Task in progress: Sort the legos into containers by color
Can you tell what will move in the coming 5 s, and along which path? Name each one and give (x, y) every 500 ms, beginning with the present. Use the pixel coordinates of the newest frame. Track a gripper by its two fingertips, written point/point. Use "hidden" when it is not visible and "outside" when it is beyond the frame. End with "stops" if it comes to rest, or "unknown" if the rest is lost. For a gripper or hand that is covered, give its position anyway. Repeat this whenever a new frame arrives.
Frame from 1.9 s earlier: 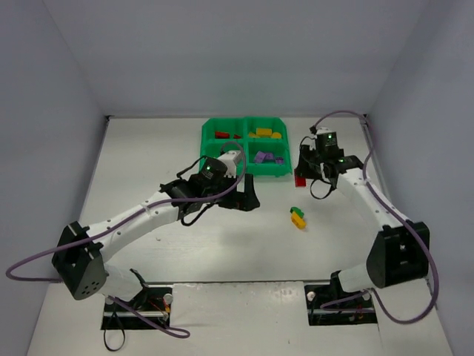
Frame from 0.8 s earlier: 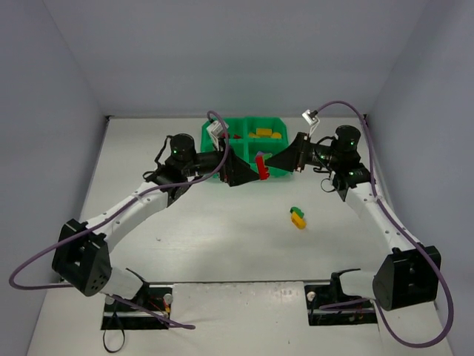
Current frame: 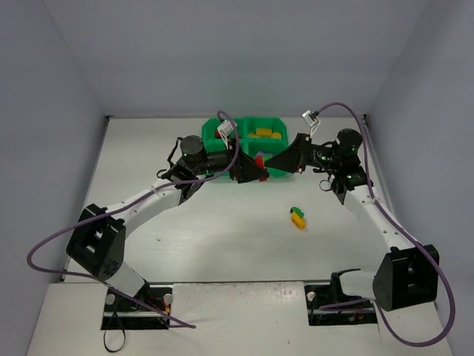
red lego brick: (261, 168) (261, 168) (246, 168) (225, 174) (210, 185) (202, 190) (197, 195) (193, 200) (192, 195) (190, 186) hidden
small light green lego brick: (268, 159) (268, 159) (275, 161) (276, 166) hidden hidden hidden hidden hidden hidden hidden
robot's left gripper: (266, 169)/(270, 175) (269, 171)/(270, 172) (249, 165)/(250, 166) (230, 175)/(234, 176) (210, 189)/(215, 189) (203, 193)/(208, 193) (197, 199)/(202, 199) (192, 202)/(197, 202) (191, 202)/(197, 202) (189, 189)/(194, 188) (193, 186)/(198, 186)
robot's right gripper: (265, 164)/(266, 163) (266, 163)/(266, 162) (274, 166)/(275, 166) (274, 170)/(276, 169) (259, 174)/(263, 173) (249, 172)/(254, 170) (238, 166)/(243, 164) (233, 166)/(238, 164) (228, 161)/(234, 160) (224, 153)/(230, 152) (226, 152)/(232, 150)

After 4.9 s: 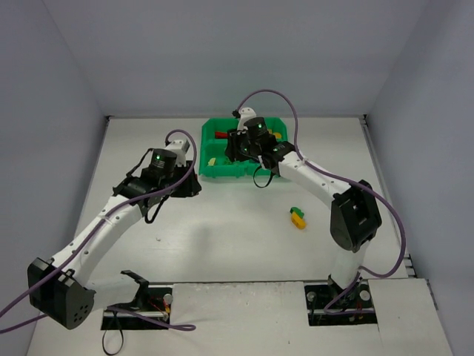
robot's left gripper: (192, 187)/(198, 188) (194, 182)/(200, 182) (194, 179)/(200, 179) (194, 172)/(200, 172) (195, 168)/(201, 168) (196, 169)/(202, 169) (197, 165)/(203, 165) (197, 165)/(202, 164) (195, 164)/(201, 164) (197, 166)/(203, 166) (213, 126)/(219, 126)
robot's right gripper: (226, 152)/(232, 151) (225, 147)/(230, 145) (224, 144)/(230, 141) (229, 141)/(234, 139) (232, 144)/(238, 141) (234, 145)/(239, 143) (232, 141)/(238, 139) (231, 138)/(236, 136) (232, 138)/(237, 136) (226, 154)/(238, 149) (264, 137)/(279, 136)

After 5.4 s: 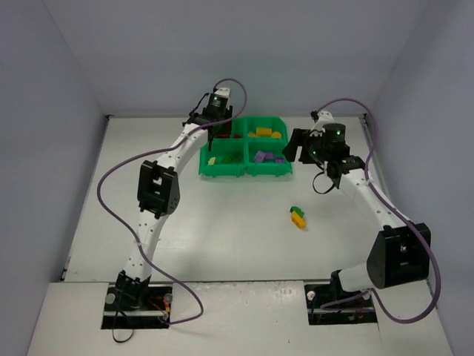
yellow lego brick: (298, 220) (298, 220) (298, 220) (297, 221) (287, 214) (265, 208) (262, 208) (261, 208) (254, 208) stops
dark green lego brick: (297, 212) (297, 212) (297, 212) (297, 213) (287, 206) (266, 200) (264, 200) (264, 202) (259, 203) stops
robot's left gripper: (223, 129)/(228, 129) (215, 125)/(232, 126) (207, 117)/(226, 117) (211, 174)/(229, 177) (207, 184)/(225, 185) (207, 194)/(225, 194) (205, 200)/(223, 199) (207, 203)/(225, 202) (208, 204)/(225, 203) (211, 206)/(228, 205) (215, 212)/(233, 212)
robot's right gripper: (283, 152)/(300, 152) (287, 176)/(302, 177) (277, 206)/(293, 209) (285, 211)/(299, 213) (279, 203)/(289, 207) (251, 190)/(268, 197) (266, 195)/(269, 195) (261, 203)/(267, 204) (254, 203)/(258, 204) (256, 193)/(265, 196) (255, 193)/(264, 196)

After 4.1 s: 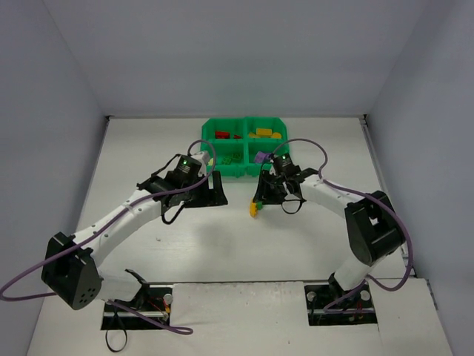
yellow lego brick: (253, 208) (253, 208) (252, 207) (251, 206) (252, 205) (251, 199) (248, 199) (250, 198) (244, 195) (237, 192) (227, 191)
dark green lego brick: (258, 203) (258, 203) (258, 203) (258, 202) (258, 202) (256, 196) (255, 193) (256, 192) (259, 195) (265, 196) (262, 192)
robot's left gripper: (208, 204)/(226, 202) (212, 207)/(230, 206) (215, 212)/(233, 211) (226, 211)/(243, 212) (232, 212)/(250, 214) (236, 207)/(250, 209) (246, 201)/(254, 202) (250, 203)/(255, 203) (245, 201)/(248, 201) (237, 196)/(240, 195) (224, 194)/(229, 194)
robot's right gripper: (254, 202)/(260, 203) (255, 192)/(264, 194) (255, 194)/(263, 197) (256, 197)/(258, 198) (256, 196)/(258, 197) (253, 190)/(255, 190) (252, 188)/(254, 188) (252, 185)/(254, 185) (258, 189)/(260, 189) (267, 190)/(268, 190) (267, 187)/(268, 187)

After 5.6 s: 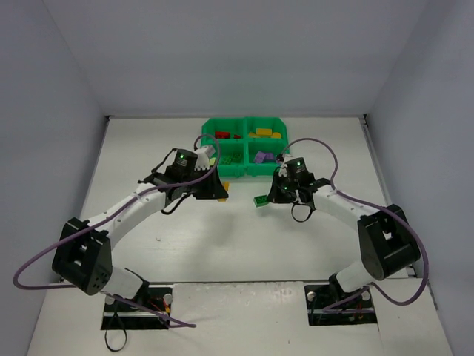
yellow lego brick: (223, 191) (219, 192) (213, 194) (206, 197) (203, 199) (204, 199) (209, 191) (221, 179) (232, 167) (239, 160) (239, 160)
dark green lego brick: (261, 200) (254, 177) (241, 159) (231, 153) (230, 154) (230, 159) (230, 159) hidden hidden hidden hidden
robot's left gripper: (221, 196)/(226, 195) (219, 197)/(223, 196) (209, 200)/(213, 200) (203, 201)/(208, 201) (201, 203)/(205, 203) (200, 204)/(205, 204) (207, 190)/(211, 190) (225, 169)/(229, 171) (236, 169)/(240, 172) (236, 164)/(239, 167) (236, 165)/(239, 168)
robot's right gripper: (267, 200)/(267, 200) (265, 199)/(265, 199) (244, 149)/(244, 149) (234, 147)/(234, 147) (233, 152)/(233, 152) (227, 153)/(237, 152) (239, 140)/(250, 141) (252, 139)/(264, 140) (238, 151)/(247, 152) (237, 159)/(244, 161) (237, 161)/(239, 161)

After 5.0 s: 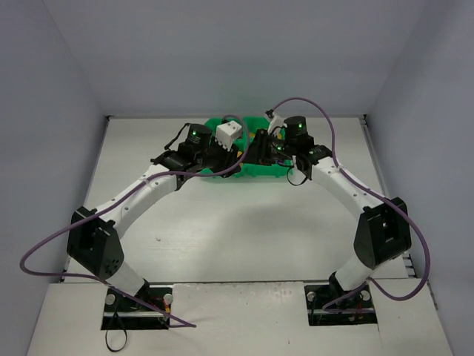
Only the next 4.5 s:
yellow lego brick: (239, 160) (250, 150) (263, 132) (263, 129) (262, 130) (261, 131) (260, 132) stops
robot's left gripper: (236, 165)/(239, 168) (222, 168)/(238, 176) (191, 184)/(211, 187) (185, 184)/(206, 186) (182, 186)/(206, 188) (180, 187)/(205, 188) (180, 187)/(205, 188) (180, 188)/(205, 189) (151, 166)/(177, 159) (110, 129)/(142, 121)
robot's right gripper: (237, 161)/(239, 161) (250, 148)/(253, 148) (263, 129)/(267, 130) (261, 126)/(264, 127) (259, 125)/(263, 126) (259, 128)/(262, 128) (255, 124)/(266, 126) (260, 120)/(274, 124) (323, 111)/(346, 120) (334, 115)/(364, 122)

